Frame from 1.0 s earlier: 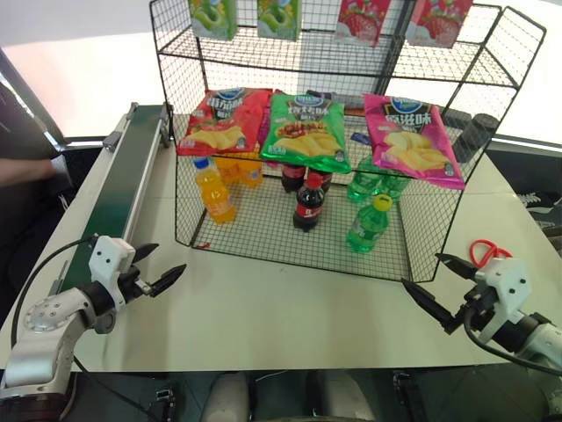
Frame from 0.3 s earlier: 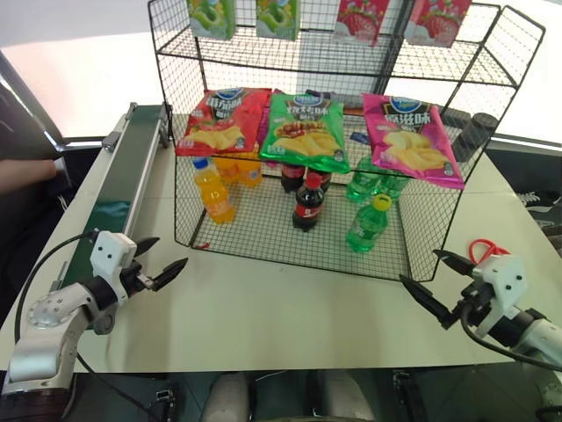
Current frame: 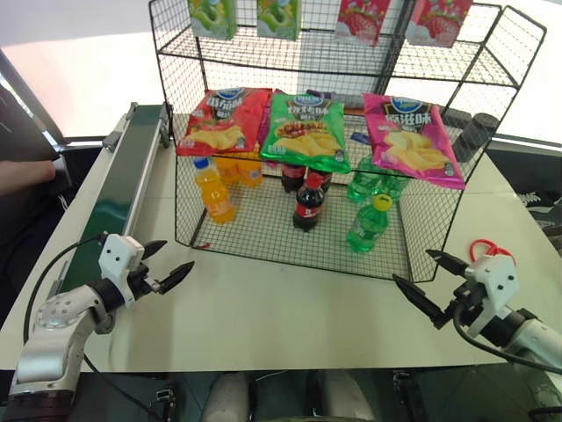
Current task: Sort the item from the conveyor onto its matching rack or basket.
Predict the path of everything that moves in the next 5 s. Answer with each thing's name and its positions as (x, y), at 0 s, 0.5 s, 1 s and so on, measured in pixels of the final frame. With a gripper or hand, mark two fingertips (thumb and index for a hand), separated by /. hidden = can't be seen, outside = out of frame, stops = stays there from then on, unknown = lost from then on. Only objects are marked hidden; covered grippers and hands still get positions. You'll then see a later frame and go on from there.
green soda bottle with yellow cap: (369, 224) (369, 224) (369, 224) (369, 224) (359, 219) (285, 180) (115, 78) (125, 89) (120, 109) (108, 134) (95, 161)
left gripper: (168, 241)/(195, 261) (170, 240)/(197, 260) (170, 240)/(197, 260) (169, 240)/(197, 260) (170, 242)/(198, 261) (168, 242)/(196, 259) (159, 235)/(190, 250) (93, 228)/(133, 228) (83, 225)/(125, 220) (80, 226)/(123, 220) (77, 227)/(121, 221)
right gripper: (392, 274)/(425, 251) (387, 273)/(421, 250) (386, 273)/(419, 249) (385, 271)/(417, 247) (381, 271)/(414, 247) (378, 269)/(410, 245) (371, 264)/(403, 240) (343, 256)/(373, 231) (314, 265)/(341, 235) (299, 271)/(325, 239) (290, 275)/(315, 243)
human hand: outside outside (54, 179)/(74, 158) (333, 222)/(354, 215) (368, 208)/(382, 190) (268, 160)/(289, 142) (91, 55)/(112, 49) (103, 63)/(118, 66) outside outside (4, 268)/(11, 278)

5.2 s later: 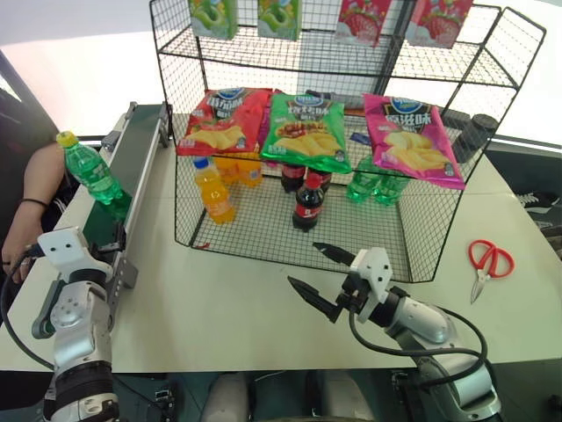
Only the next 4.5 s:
green soda bottle with yellow cap: (91, 171) (78, 201) (78, 210) (157, 211) (270, 234) (296, 231) (336, 221) (353, 219) (369, 218) (379, 217)
left gripper: (76, 228)/(120, 222) (69, 228)/(107, 219) (71, 220)/(110, 211) (148, 217)/(187, 222) (259, 234)/(287, 257) (270, 234)/(293, 262) (269, 232)/(287, 263) (272, 228)/(292, 260) (275, 225)/(297, 258) (275, 223)/(296, 257)
right gripper: (287, 276)/(312, 244) (287, 277)/(311, 245) (287, 274)/(312, 242) (282, 268)/(306, 232) (276, 259)/(299, 223) (289, 246)/(314, 218) (318, 227)/(349, 208) (340, 221)/(374, 209) (362, 216)/(399, 209) (372, 216)/(414, 209)

